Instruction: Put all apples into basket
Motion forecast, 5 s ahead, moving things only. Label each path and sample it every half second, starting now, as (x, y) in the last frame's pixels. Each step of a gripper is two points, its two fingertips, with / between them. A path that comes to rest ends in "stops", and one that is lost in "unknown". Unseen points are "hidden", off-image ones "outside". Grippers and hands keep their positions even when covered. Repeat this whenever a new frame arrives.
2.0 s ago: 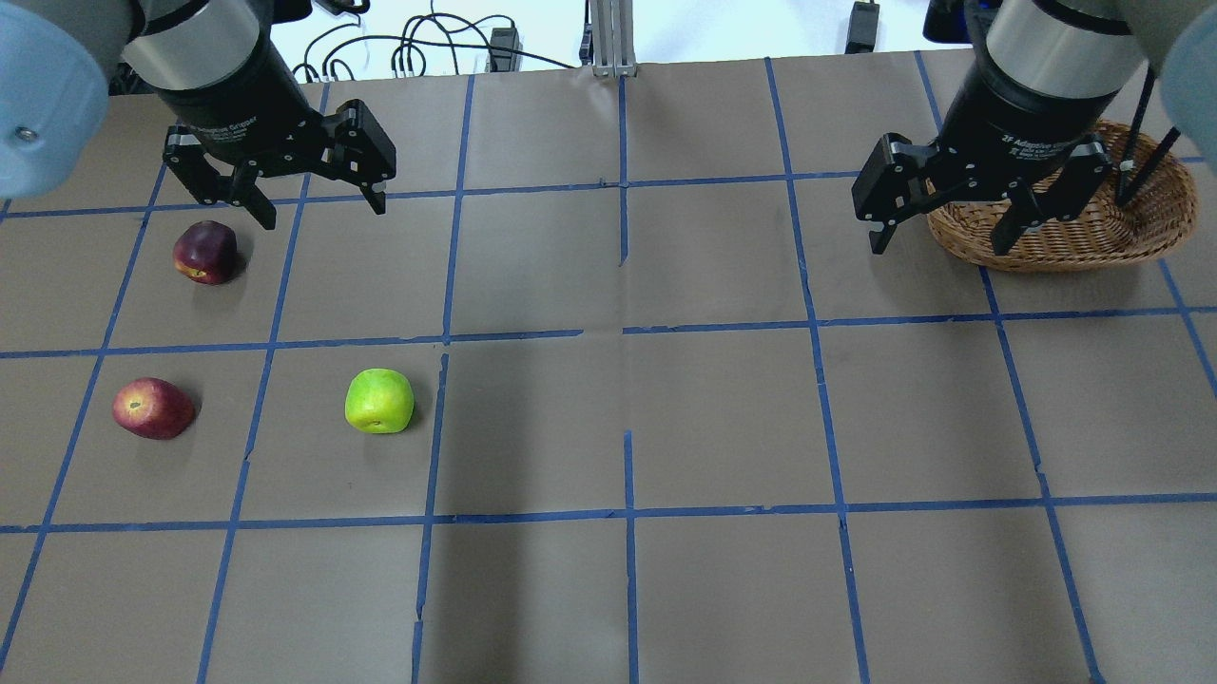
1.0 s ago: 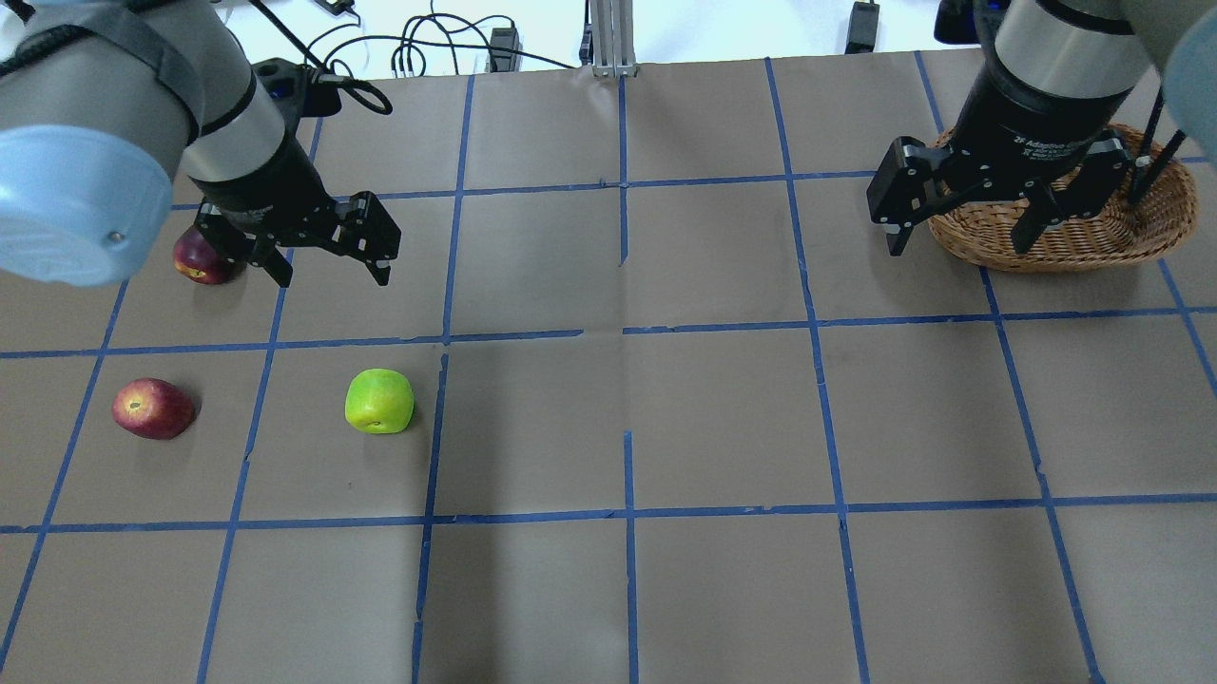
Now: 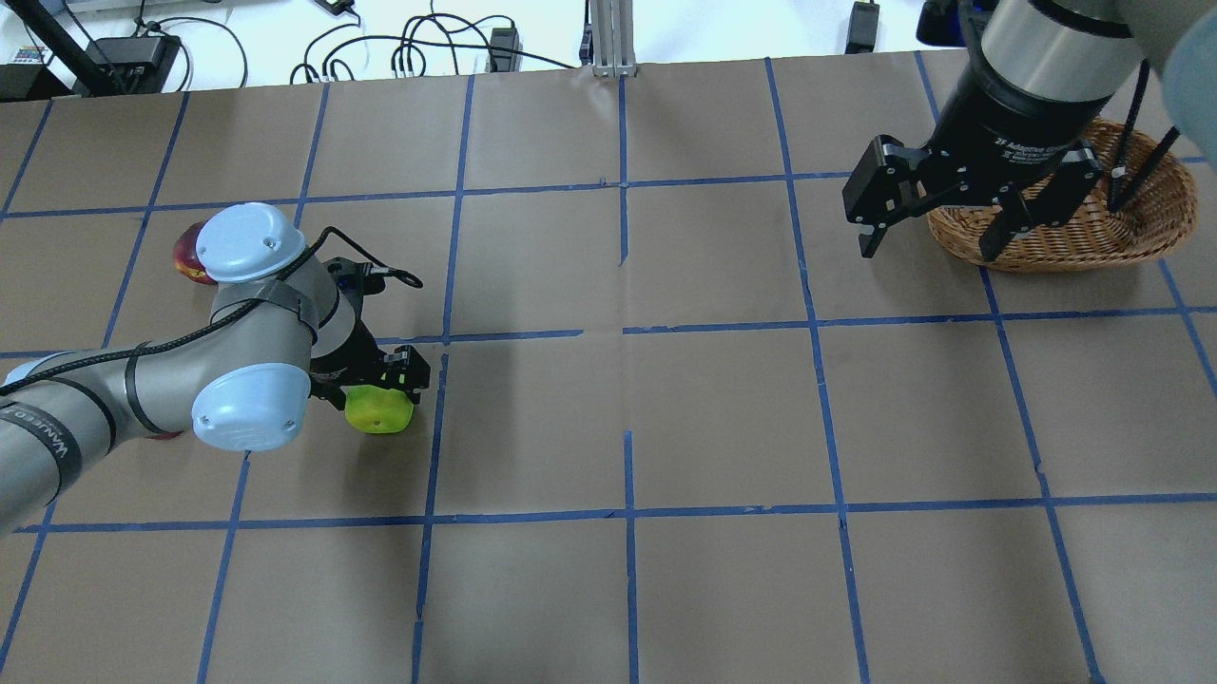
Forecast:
green apple: (380, 401) (384, 394) (471, 360) (575, 325) (621, 313) (624, 313) (624, 313) (624, 313) (636, 301) (656, 282) (676, 263)
robot's left gripper: (347, 403)/(416, 397) (358, 394)/(417, 388) (431, 362)/(487, 344) (567, 327)/(619, 301) (586, 314)/(643, 288) (513, 272)/(580, 246) (331, 213)/(408, 209) (170, 236)/(247, 243) (79, 324)/(148, 332) (121, 385)/(182, 393) (142, 406)/(200, 413)
robot's right gripper: (867, 249)/(977, 253) (867, 249)/(977, 254) (866, 249)/(975, 254) (863, 255)/(971, 259) (854, 277)/(956, 280) (833, 263)/(927, 266) (731, 274)/(814, 265) (628, 298)/(698, 279) (604, 306)/(668, 288) (593, 324)/(655, 309) (604, 311)/(659, 299)

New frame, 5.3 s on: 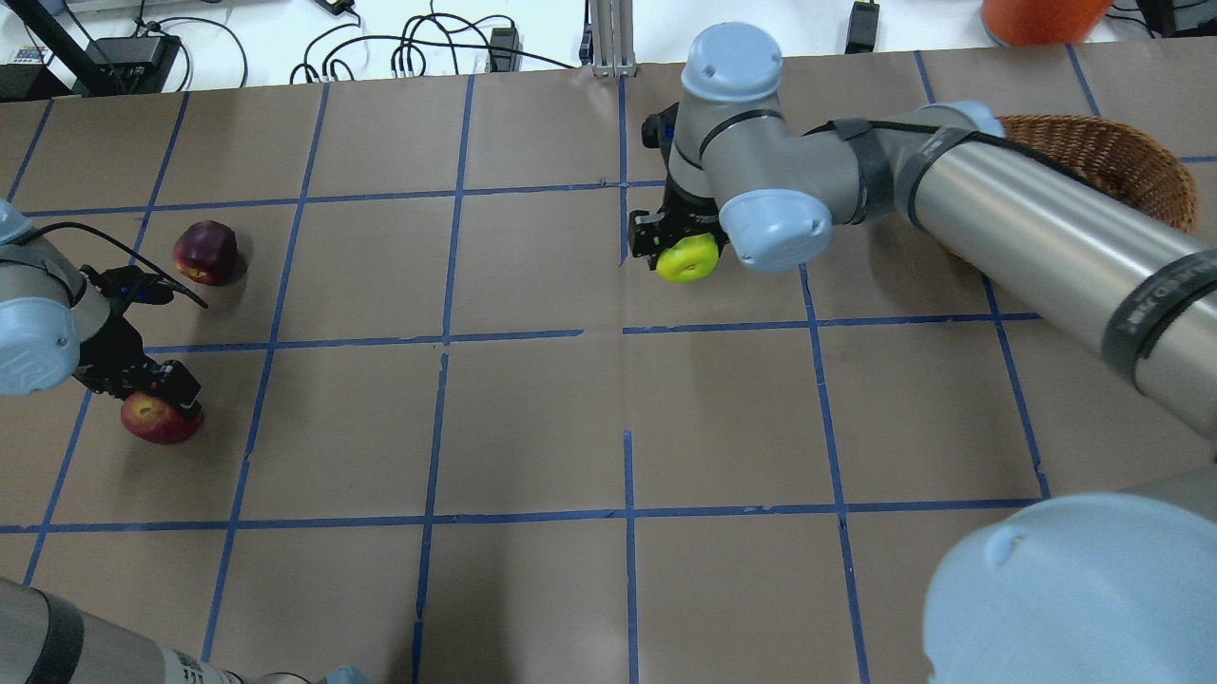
green apple: (687, 253) (871, 217) (1055, 181) (1128, 184) (1137, 189) stops
red apple: (162, 412) (268, 360) (374, 307) (532, 310) (615, 326) stops
robot's left gripper: (145, 406)/(198, 412) (185, 352)/(236, 351) (325, 302)/(380, 292) (520, 313)/(570, 290) (595, 339)/(646, 313) (513, 264)/(575, 234) (311, 221)/(377, 212) (177, 221)/(238, 232) (170, 249)/(227, 260) (180, 255)/(235, 265) (186, 250)/(230, 259)
robot's right gripper: (658, 263)/(716, 253) (894, 179)/(960, 178) (1046, 176)/(1114, 169) (1093, 193)/(1157, 183) (1103, 195)/(1171, 182) (1090, 154)/(1168, 137) (904, 151)/(981, 133) (697, 212)/(769, 202) (620, 271)/(688, 266) (597, 315)/(663, 310) (591, 345)/(656, 339)

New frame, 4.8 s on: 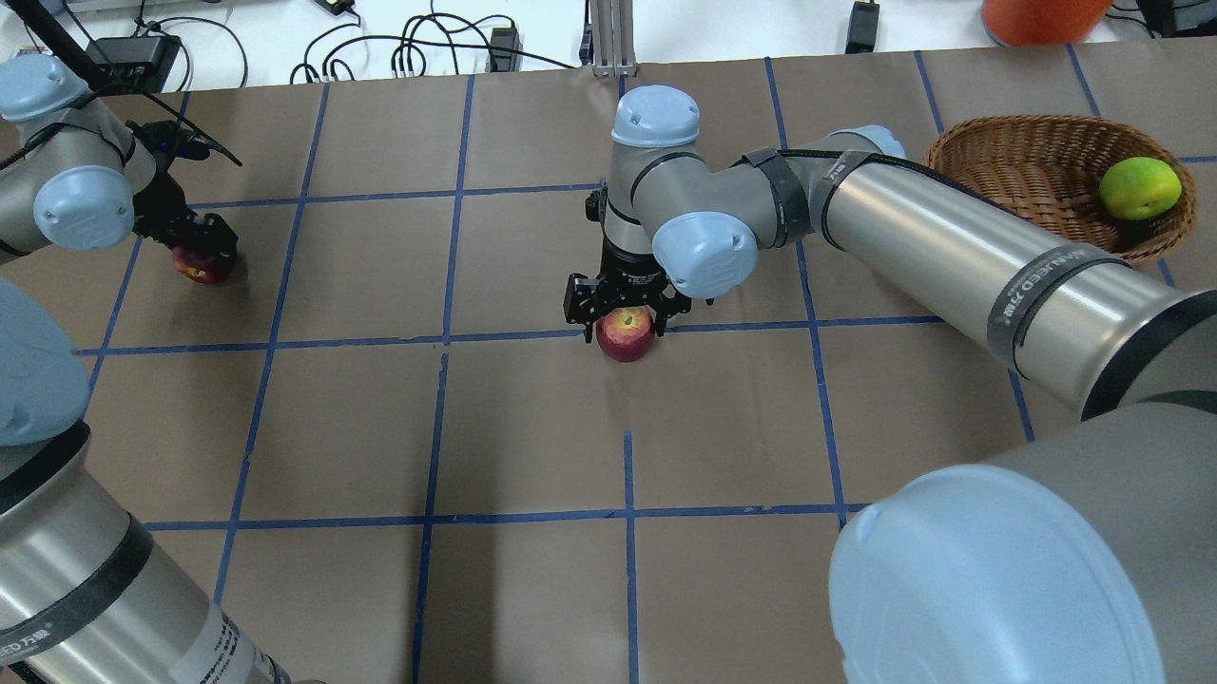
red apple: (626, 329) (621, 325) (672, 261) (869, 185) (1035, 188) (1059, 200) (1057, 203) (1057, 203) hidden (1057, 203) (1057, 203)
dark purple-red apple: (205, 253) (215, 253) (297, 285) (470, 305) (614, 332) stops
robot's left gripper: (183, 251)/(233, 261) (194, 253)/(240, 260) (280, 286)/(330, 285) (455, 309)/(508, 296) (588, 341)/(638, 324) (567, 317)/(633, 295) (447, 260)/(532, 242) (309, 248)/(410, 234) (283, 237)/(385, 221) stops
robot's right gripper: (591, 337)/(656, 332) (590, 334)/(652, 328) (646, 263)/(701, 262) (842, 180)/(902, 181) (1000, 191)/(1061, 185) (1034, 205)/(1090, 198) (1015, 188)/(1086, 178) (794, 195)/(865, 182) (609, 291)/(676, 277) (567, 330)/(633, 320) (586, 329)/(651, 317)

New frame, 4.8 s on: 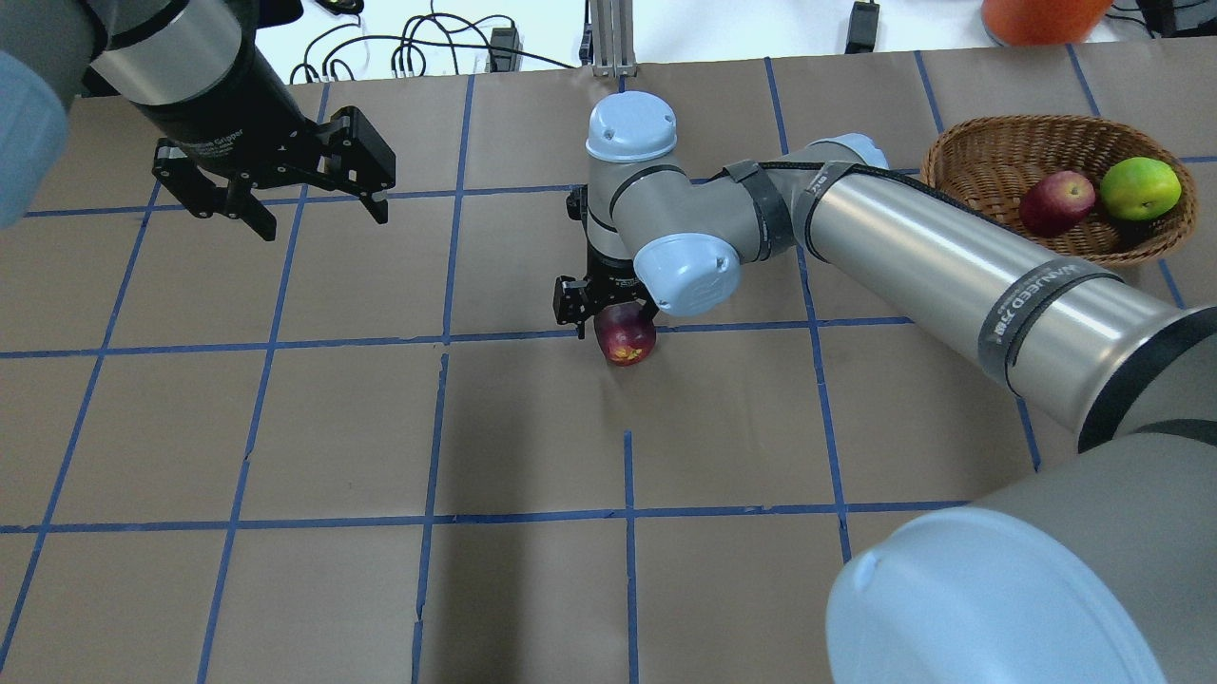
dark purple-red apple: (624, 331) (622, 331) (633, 327) (653, 304) (779, 215) (981, 160) (1038, 167) (1033, 176) (1008, 177) stops
robot's right gripper: (583, 333)/(648, 322) (589, 329)/(654, 317) (603, 335)/(667, 321) (625, 308)/(676, 297) (749, 212)/(805, 210) (949, 152)/(1011, 144) (1018, 161)/(1078, 150) (1001, 172)/(1058, 163) (986, 176)/(1058, 165) (986, 163)/(1069, 152) (964, 177)/(1066, 174)

